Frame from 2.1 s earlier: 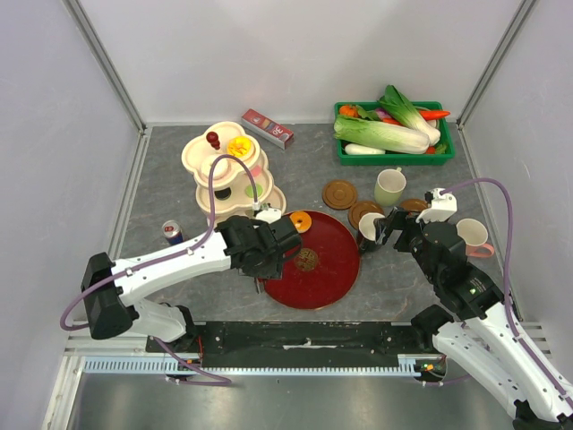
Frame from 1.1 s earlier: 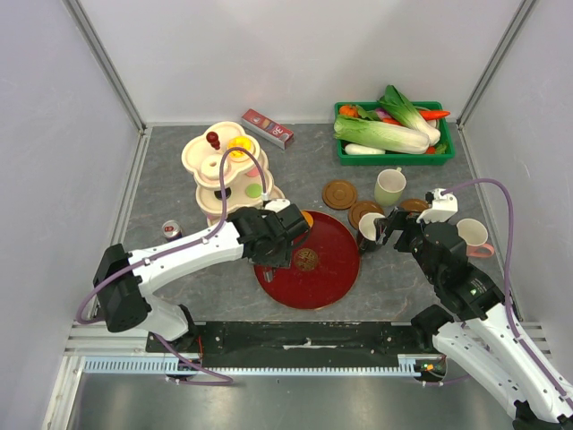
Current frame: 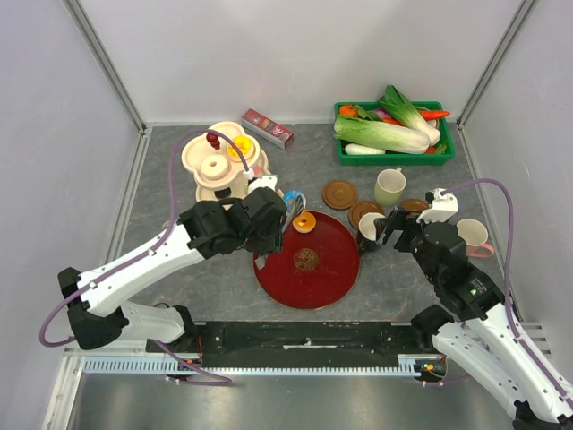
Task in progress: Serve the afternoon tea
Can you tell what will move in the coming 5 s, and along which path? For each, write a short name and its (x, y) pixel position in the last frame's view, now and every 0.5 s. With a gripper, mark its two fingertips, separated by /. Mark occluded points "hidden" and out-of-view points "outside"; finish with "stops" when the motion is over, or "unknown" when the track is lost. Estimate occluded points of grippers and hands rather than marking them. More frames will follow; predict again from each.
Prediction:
blue frosted donut: (292, 201) (291, 122) (201, 91) (178, 139) (188, 145) (197, 149) stops
metal tongs: (278, 229) (274, 166) (204, 135) (182, 175) (191, 179) (197, 180) (185, 159) (200, 158) (240, 187) (279, 217) (290, 239)
robot's left gripper: (267, 242)/(281, 243) (264, 182)/(280, 182) (199, 155)/(217, 149) (179, 195)/(196, 188) (189, 200)/(206, 194) (191, 199)/(211, 192) (172, 179)/(193, 169) (208, 144)/(228, 138) (291, 156)/(312, 158) (303, 222)/(322, 227) (277, 249)/(296, 253)

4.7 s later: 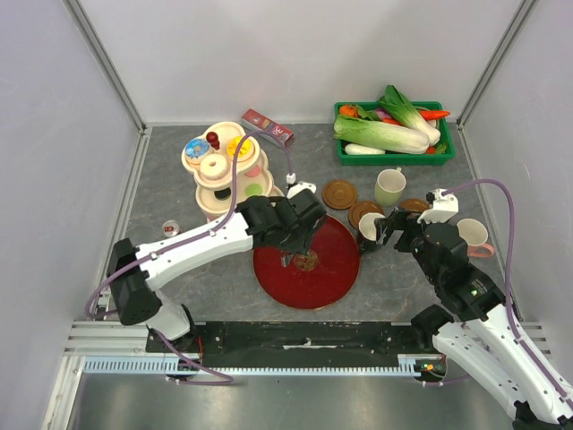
orange glazed donut: hidden hidden hidden hidden (315, 193) (272, 162) (227, 130) (201, 113) (212, 124) (215, 129) (217, 133)
metal tongs: (298, 231) (290, 241) (294, 242) (298, 240) (301, 222) (263, 193) (224, 163) (200, 147) (206, 156) (205, 152) (194, 138)
robot's left gripper: (286, 243)/(304, 247) (275, 252)/(294, 255) (277, 255)/(295, 259) (283, 252)/(298, 256) (290, 233)/(304, 236) (259, 162)/(275, 161) (199, 153)/(216, 148) (196, 164)/(213, 159) (198, 171)/(215, 167) (198, 172)/(217, 167) (184, 156)/(205, 150)

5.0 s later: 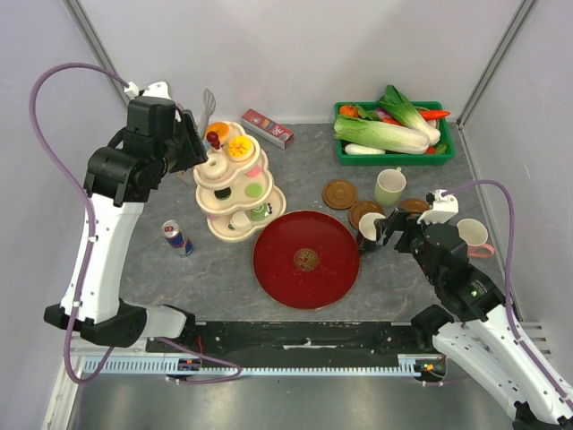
metal tongs: (192, 136) (196, 115) (252, 117) (289, 146) (309, 157) (316, 158) (311, 161) (309, 165) stops
robot's left gripper: (182, 155)/(203, 149) (183, 137)/(203, 131) (235, 130)/(254, 128) (280, 162)/(300, 165) (296, 170)/(314, 172) (301, 172)/(317, 173) (295, 172)/(311, 173) (293, 176)/(310, 177) (292, 172)/(317, 174) (287, 179)/(316, 184) (249, 253)/(276, 255)
robot's right gripper: (377, 220)/(407, 223) (377, 220)/(407, 223) (378, 220)/(409, 223) (378, 219)/(409, 223) (379, 219)/(410, 223) (381, 218)/(412, 223) (382, 219)/(414, 224) (384, 220)/(415, 225) (384, 221)/(417, 227) (381, 222)/(413, 228) (363, 242)/(393, 248)

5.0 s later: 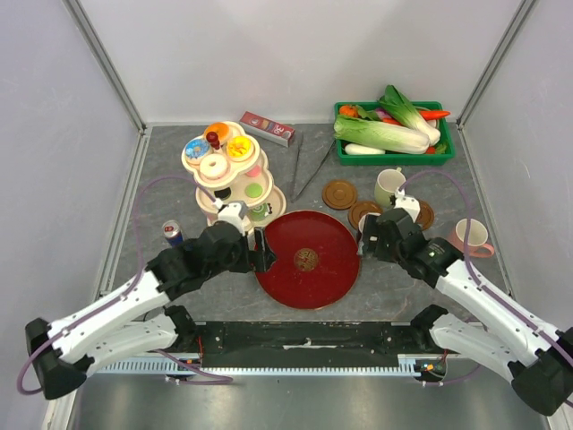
black mug: (370, 233) (371, 233) (376, 233) (374, 222) (353, 193) (345, 182) stops
robot's left gripper: (248, 255)/(274, 256) (239, 261)/(263, 262) (237, 262)/(260, 263) (235, 262)/(258, 263) stops
robot's right gripper: (361, 244)/(392, 249) (350, 244)/(376, 253) (367, 242)/(374, 245) (376, 234)/(381, 236) (352, 206)/(357, 206) (344, 189)/(349, 190) (336, 192)/(341, 193) (328, 188)/(348, 193) (331, 176)/(361, 182) (375, 158)/(405, 170) (401, 151)/(429, 161)

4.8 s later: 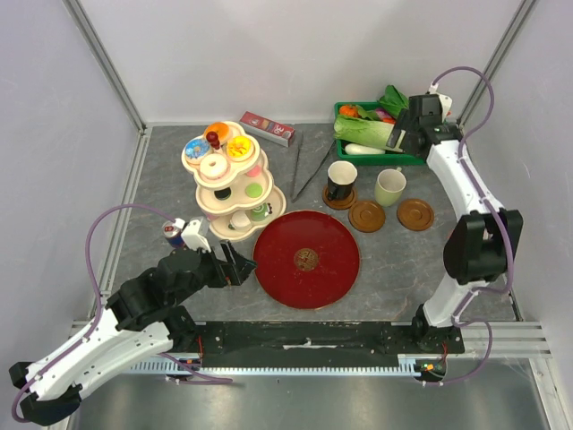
light green mug: (389, 187) (389, 188) (392, 188) (396, 189) (396, 189) (394, 188) (390, 183) (387, 181) (383, 185) (372, 191) (366, 199)
robot's right gripper: (399, 144)/(429, 155) (386, 162)/(415, 170) (383, 179)/(413, 180) (386, 187)/(416, 187) (385, 185)/(414, 191) (387, 180)/(411, 188) (382, 179)/(409, 175) (385, 186)/(400, 166) (391, 195)/(387, 166) (375, 202)/(363, 177) (378, 207)/(365, 183)

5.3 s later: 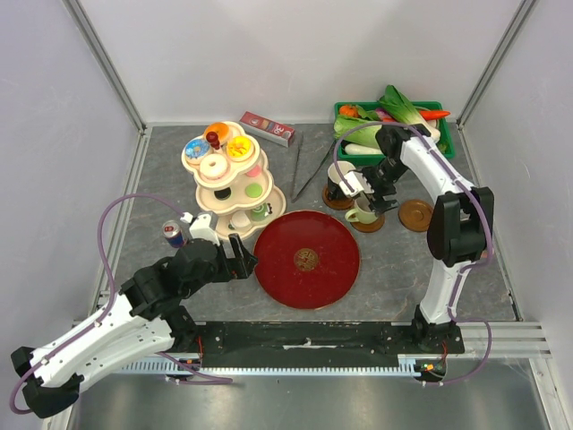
pink mug: (469, 238) (469, 238) (469, 238) (469, 238) (469, 238) (469, 238) (469, 239) (463, 239) (456, 237) (451, 235) (450, 234)
robot's right gripper: (376, 214)/(363, 192) (377, 217)/(362, 193) (377, 218)/(362, 194) (370, 212)/(356, 186) (368, 141)/(398, 124) (473, 189)/(504, 207) (477, 213)/(499, 238) (465, 211)/(482, 237) (445, 217)/(464, 242) (440, 231)/(465, 253) (437, 229)/(465, 246)

